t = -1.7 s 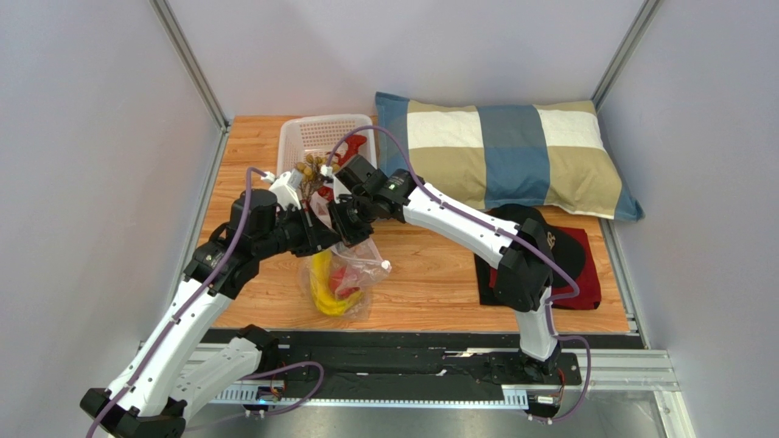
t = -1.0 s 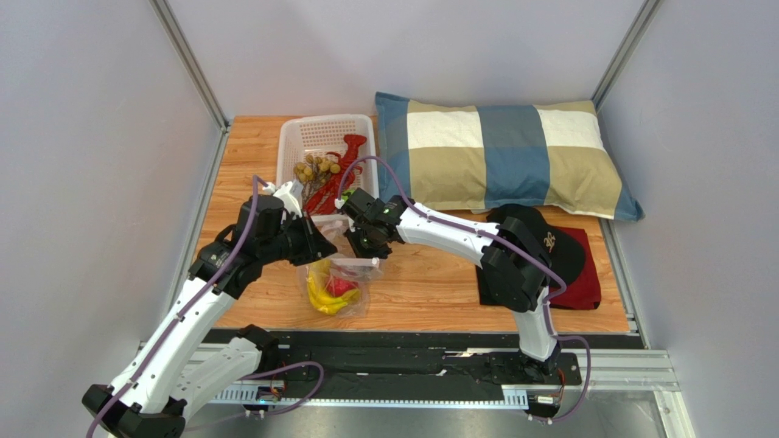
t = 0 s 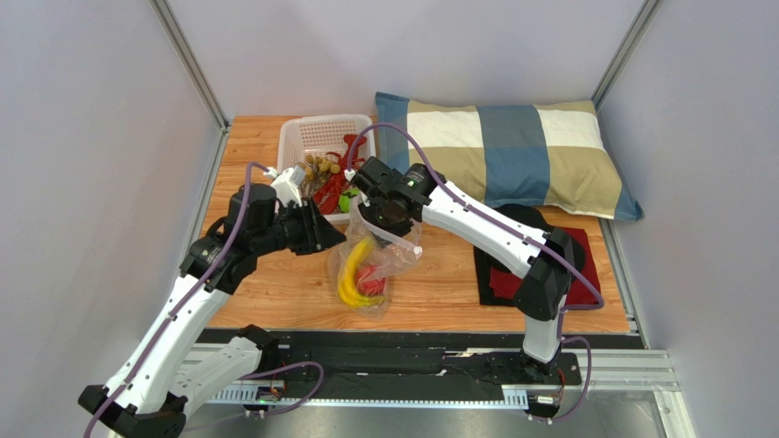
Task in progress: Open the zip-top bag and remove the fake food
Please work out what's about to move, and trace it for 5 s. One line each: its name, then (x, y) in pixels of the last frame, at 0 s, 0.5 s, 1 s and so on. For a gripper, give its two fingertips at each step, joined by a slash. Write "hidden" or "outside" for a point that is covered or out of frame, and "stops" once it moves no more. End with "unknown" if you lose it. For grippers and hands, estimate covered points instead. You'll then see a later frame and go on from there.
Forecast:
clear zip-top bag: (371, 262) (370, 264) (370, 266) (371, 268) (371, 269) (371, 268) (368, 270) (359, 277) (364, 282) (372, 282) (377, 282)
yellow fake bananas: (355, 276) (354, 281) (353, 283) (353, 282) (352, 284) (351, 285) (350, 286) (342, 294) (345, 297) (354, 297) (357, 300)
red fake apple: (370, 281) (368, 285) (368, 286) (368, 286) (368, 286) (367, 287) (367, 286) (361, 294) (363, 296) (371, 294) (375, 295)
robot's left gripper: (338, 237)/(345, 236) (339, 230)/(362, 226) (347, 225)/(371, 217) (357, 218)/(370, 213) (363, 216)/(363, 216) (357, 224)/(357, 224) (368, 218)/(368, 218) (364, 227)/(364, 227) (357, 236)/(357, 236) (355, 235)/(355, 235) (355, 290)/(355, 290)
robot's right gripper: (382, 246)/(390, 241) (364, 254)/(364, 254) (369, 256)/(369, 256) (373, 254)/(373, 254) (375, 252)/(375, 252) (390, 258)/(390, 258) (361, 260)/(373, 258) (360, 278)/(367, 277) (397, 278)/(397, 278) (407, 273)/(409, 272) (388, 279)/(399, 273)

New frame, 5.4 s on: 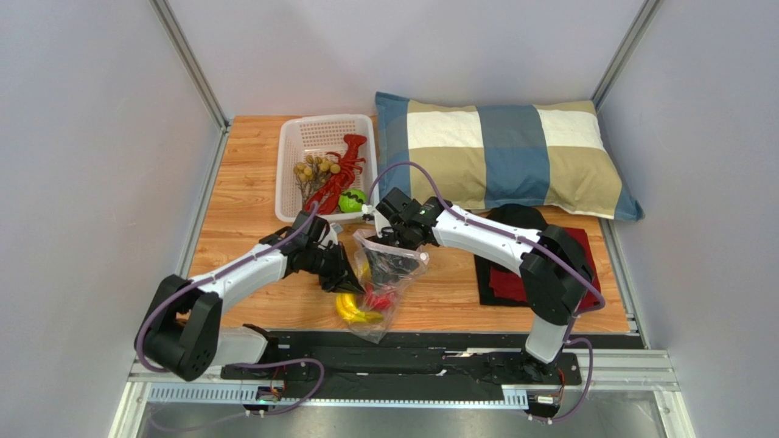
clear zip-top bag: (377, 282) (375, 283) (376, 271) (375, 261) (375, 259) (372, 258) (375, 260) (389, 266) stops
yellow fake bananas: (355, 303) (353, 297) (358, 289) (357, 277) (355, 272) (353, 268) stops
red fake apple: (377, 297) (383, 304) (379, 285) (377, 273) (379, 269) (395, 248) (381, 192) (351, 155) (346, 160) stops
robot's left gripper: (364, 291)/(364, 291) (369, 287)/(369, 287) (351, 263)/(357, 261) (349, 294)/(355, 291) (365, 285)/(369, 283) (355, 290)/(359, 288) (350, 292)/(354, 290) (335, 295)/(351, 288) (329, 275)/(344, 270) (329, 273)/(338, 269) (330, 276)/(337, 273)
robot's right gripper: (375, 289)/(391, 282) (366, 301)/(388, 293) (367, 282)/(390, 279) (355, 257)/(383, 257) (359, 269)/(386, 269) (374, 251)/(398, 245) (395, 205)/(421, 198) (339, 154)/(363, 150) (342, 164)/(372, 158) (391, 194)/(425, 189) (449, 237)/(457, 238)

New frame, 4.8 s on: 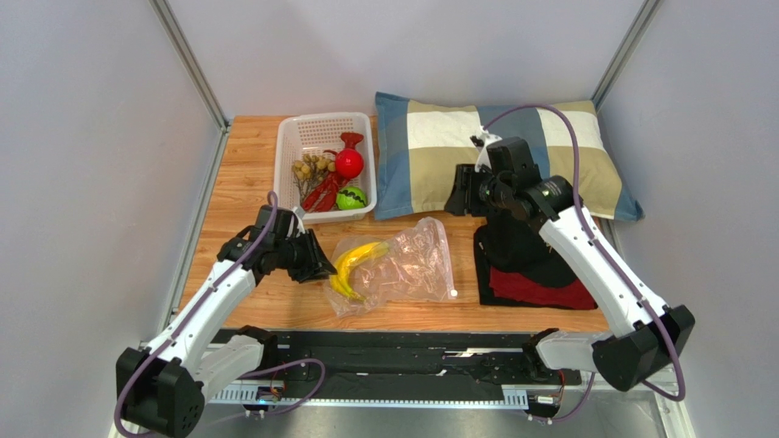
clear zip-top bag: (393, 268) (392, 268) (383, 267) (381, 266) (369, 264) (364, 266) (365, 265) (375, 256) (376, 249) (375, 249) (372, 261)
robot's left gripper: (328, 275)/(335, 271) (331, 285)/(338, 281) (337, 288)/(342, 285) (338, 292)/(342, 290) (350, 296)/(353, 294) (351, 297)/(353, 295) (328, 296)/(346, 286) (335, 292)/(351, 280) (344, 293)/(359, 279) (351, 285)/(351, 285) (344, 292)/(344, 292)
robot's right gripper: (445, 209)/(462, 208) (435, 252)/(442, 253) (387, 277)/(397, 277) (379, 275)/(395, 274) (349, 289)/(366, 284) (349, 287)/(361, 282) (351, 283)/(352, 282) (358, 279)/(359, 279) (352, 269)/(353, 269) (353, 269)/(360, 273) (357, 290)/(372, 291)

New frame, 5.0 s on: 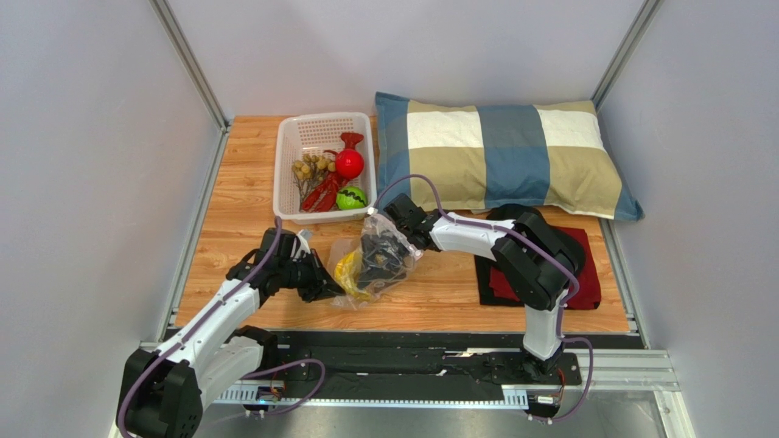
clear zip-top bag: (372, 260) (363, 270) (357, 268) (396, 242) (403, 237) (397, 238) (394, 239) (414, 232) (405, 231) (399, 232) (388, 232)
yellow fake bananas: (352, 273) (346, 273) (343, 265) (380, 243) (384, 245) (378, 248) (381, 248) (407, 237) (397, 233) (392, 231) (397, 221)
robot's left gripper: (344, 292)/(344, 292) (349, 304)/(349, 304) (335, 299)/(335, 299) (328, 285)/(328, 285) (357, 273)/(366, 267) (369, 263)/(369, 263) (340, 268)/(340, 268) (326, 268)/(327, 268) (354, 264)/(366, 256) (365, 261)/(366, 260) (343, 271)/(343, 271)
robot's right gripper: (358, 289)/(373, 290) (350, 304)/(365, 301) (352, 292)/(353, 292) (392, 263)/(394, 262) (387, 264)/(388, 264) (381, 264)/(383, 265) (383, 266)/(385, 266) (402, 254)/(403, 254) (390, 246)/(391, 247) (390, 242)/(390, 243) (392, 229)/(393, 230)

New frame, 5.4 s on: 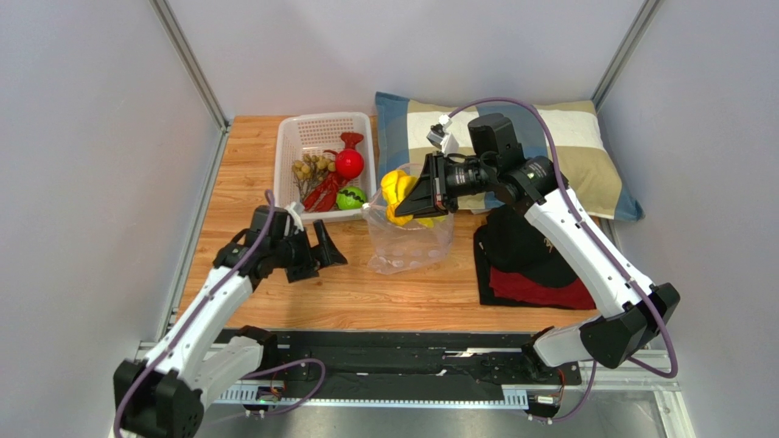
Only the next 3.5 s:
clear zip-top bag: (409, 226) (403, 228) (403, 229) (399, 227) (374, 245) (355, 269) (344, 284) (340, 291)
yellow fake bananas: (405, 198) (395, 201) (388, 199) (381, 164) (356, 125) (326, 132) (310, 159) (308, 165)
robot's left gripper: (319, 273)/(345, 261) (332, 219)/(350, 219) (352, 203)/(367, 209) (361, 206)/(361, 206) (338, 263)/(338, 263) (287, 279)/(291, 273) (258, 282)/(288, 261) (313, 230)/(342, 224)
robot's right gripper: (397, 213)/(399, 214) (389, 216)/(390, 217) (385, 208)/(386, 209) (383, 195)/(383, 196) (353, 121)/(353, 122) (319, 158)/(320, 158) (304, 163)/(330, 155) (396, 218)/(431, 212)

